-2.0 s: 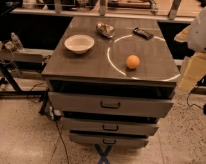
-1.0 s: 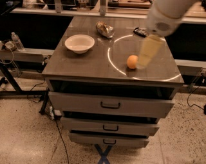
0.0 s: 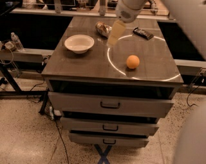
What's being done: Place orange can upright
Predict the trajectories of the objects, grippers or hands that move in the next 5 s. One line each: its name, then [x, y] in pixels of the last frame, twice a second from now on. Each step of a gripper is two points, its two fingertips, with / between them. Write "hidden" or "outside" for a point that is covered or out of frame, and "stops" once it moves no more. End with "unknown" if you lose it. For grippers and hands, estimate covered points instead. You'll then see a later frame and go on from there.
orange can: [105, 30] [105, 30] [105, 30] [105, 30] [105, 30] [104, 30] [103, 30] [101, 30] [101, 29] [114, 26] [128, 22]
robot gripper: [109, 46]/[118, 15] [100, 39]/[112, 16] [97, 35]/[111, 17] [95, 34]/[112, 19] [93, 36]/[112, 22] [91, 38]/[112, 26] [91, 39]/[111, 29] [96, 38]/[109, 33] [97, 38]/[108, 34] [112, 35]/[121, 28] [128, 31]/[135, 22]

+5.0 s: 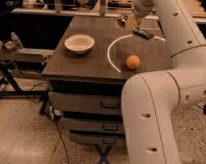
orange can: [128, 22] [135, 33] [141, 42] [141, 43] [142, 44] [142, 44] [142, 44] [143, 44] [142, 44] [142, 43] [142, 37]
robot gripper: [128, 31]/[135, 22] [136, 41]/[142, 31] [144, 51]/[148, 41] [145, 53]/[149, 42] [145, 55]/[150, 43] [143, 58]/[149, 39] [136, 57]/[146, 34] [129, 53]/[143, 34] [127, 52]/[142, 35] [129, 47]/[139, 36] [130, 39]/[139, 29]

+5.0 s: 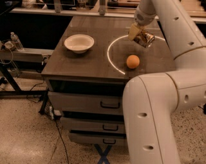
orange can: [142, 37] [145, 27] [148, 20] [155, 19] [168, 27] [147, 44] [142, 43] [142, 43] [142, 43] [142, 43] [154, 41]
robot gripper: [130, 39]/[139, 29] [132, 28]/[141, 18] [136, 20]/[144, 11] [144, 17]/[150, 9] [158, 23]/[164, 15] [138, 42]/[146, 33] [133, 42]/[142, 32] [133, 42]/[142, 32] [133, 42]/[142, 32] [133, 42]/[142, 32] [144, 38]/[153, 30]

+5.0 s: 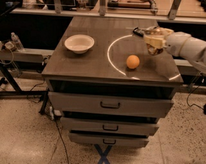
orange can: [154, 41] [167, 40] [166, 47] [143, 51] [135, 53] stops
robot gripper: [144, 38]/[153, 30] [159, 32]/[169, 26] [164, 30]/[172, 27] [164, 32]/[168, 29] [163, 32]/[165, 30] [151, 34]/[159, 29] [142, 41]/[158, 25] [134, 43]/[149, 28] [127, 49]/[142, 33] [123, 55]/[136, 37] [122, 58]/[133, 40]

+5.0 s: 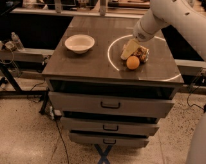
orange can: [136, 53] [137, 52] [137, 51] [138, 49] [140, 43] [142, 34] [145, 30] [148, 31] [151, 33] [152, 36] [152, 41]
robot gripper: [122, 58]/[133, 40] [124, 55]/[132, 43] [125, 53]/[132, 44] [126, 50]/[133, 41] [129, 41]/[136, 34] [132, 30]/[139, 23] [137, 23]/[145, 17] [143, 24]/[152, 17] [148, 27]/[158, 19] [149, 32]/[158, 22] [149, 38]/[158, 27]

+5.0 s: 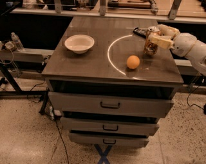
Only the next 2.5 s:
robot gripper: [149, 38]/[158, 27] [151, 40]/[160, 30] [153, 41]/[163, 30] [159, 47]/[177, 24] [172, 40]/[200, 8] [192, 19]/[205, 0]

